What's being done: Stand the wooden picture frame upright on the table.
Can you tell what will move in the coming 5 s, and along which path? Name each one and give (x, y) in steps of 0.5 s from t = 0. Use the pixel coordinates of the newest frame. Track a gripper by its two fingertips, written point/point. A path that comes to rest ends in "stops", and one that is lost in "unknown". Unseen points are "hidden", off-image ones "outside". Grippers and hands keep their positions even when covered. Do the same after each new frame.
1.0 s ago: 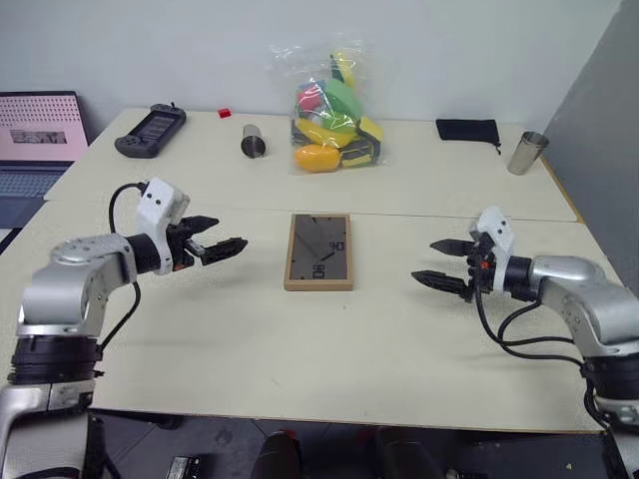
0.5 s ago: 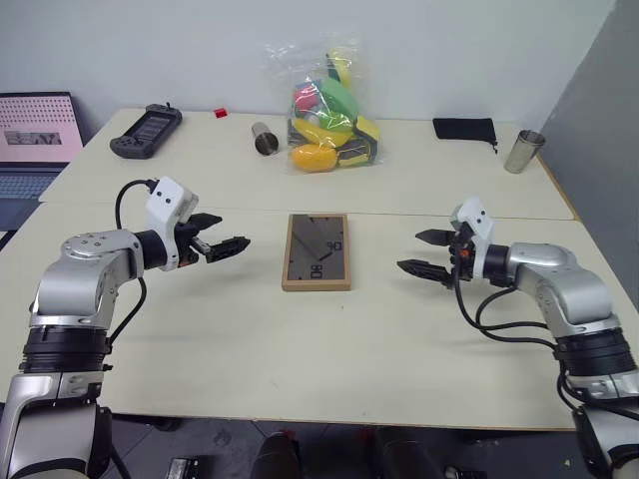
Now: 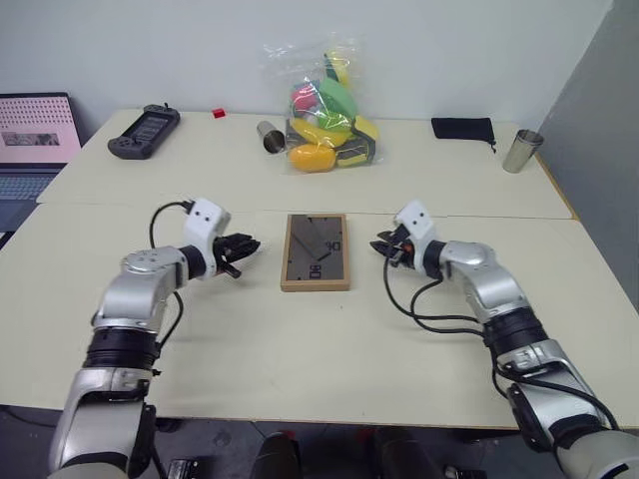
wooden picture frame: (318, 251) (318, 254) (323, 306) (323, 317) (323, 317) (312, 318) (295, 310) (291, 287) (291, 281) stops
small metal cup: (271, 137) (268, 138) (264, 139) (258, 141) stops
left gripper: (261, 243)/(253, 237) (285, 257)/(283, 254) (285, 308)/(283, 304) (279, 332)/(276, 324) (286, 326)/(281, 328) (305, 331)/(298, 335) (307, 332)/(301, 336) (301, 315)/(296, 320) (301, 311)/(296, 316) stops
right gripper: (369, 243)/(376, 235) (348, 249)/(351, 246) (357, 297)/(359, 294) (375, 314)/(377, 311) (366, 308)/(369, 305) (347, 317)/(349, 313) (338, 309)/(340, 305) (352, 289)/(356, 284) (347, 289)/(354, 269) (342, 288)/(352, 255) (356, 280)/(365, 239)

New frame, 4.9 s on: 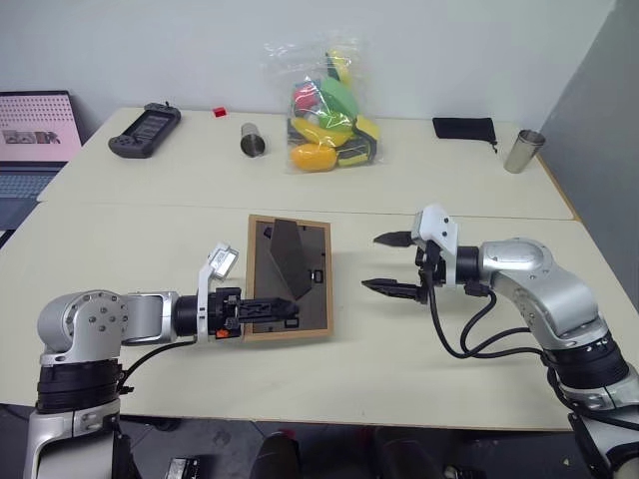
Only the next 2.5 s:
wooden picture frame: (289, 277) (296, 283) (301, 284) (307, 267) (310, 227) (313, 222)
left gripper: (300, 308)/(295, 314) (306, 312)/(301, 318) (311, 312)/(306, 318) (284, 268)/(278, 279) (262, 254)/(239, 250) (254, 263)/(219, 244)
right gripper: (361, 282)/(372, 241) (334, 271)/(335, 231) (323, 266)/(319, 237) (333, 262)/(330, 237) (328, 249)/(333, 230) (323, 249)/(330, 237)

